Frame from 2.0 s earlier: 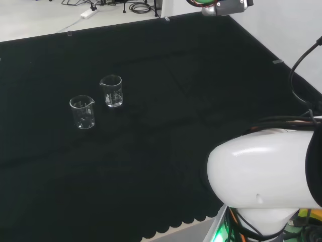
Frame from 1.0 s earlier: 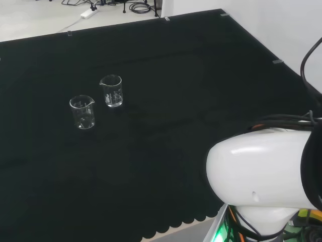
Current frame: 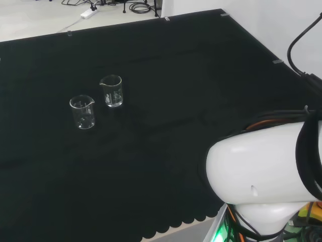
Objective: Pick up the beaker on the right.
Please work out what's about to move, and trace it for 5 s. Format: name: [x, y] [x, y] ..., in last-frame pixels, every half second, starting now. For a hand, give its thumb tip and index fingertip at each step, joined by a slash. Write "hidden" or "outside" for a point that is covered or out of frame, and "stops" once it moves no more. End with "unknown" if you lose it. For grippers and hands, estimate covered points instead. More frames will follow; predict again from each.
white robot hand: outside outside [163, 13]/[166, 0] [152, 38]/[155, 12] [143, 53]/[145, 27] [132, 68]/[132, 43] [123, 77]/[122, 53] [117, 78]/[116, 54] [115, 83]/[114, 60] [114, 86]/[113, 65] [113, 88]/[111, 66]

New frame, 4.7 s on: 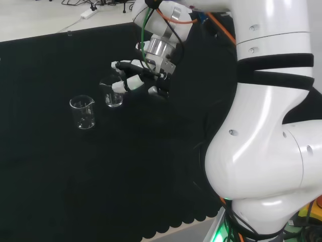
white robot hand: [114, 87]/[113, 66] [112, 89]/[110, 67] [111, 91]/[109, 68] [110, 93]/[109, 70] [109, 95]/[109, 72] [108, 95]/[108, 73] [108, 94]/[107, 73] [107, 94]/[106, 73] [105, 95]/[104, 74] [104, 97]/[103, 80] [102, 97]/[102, 83]

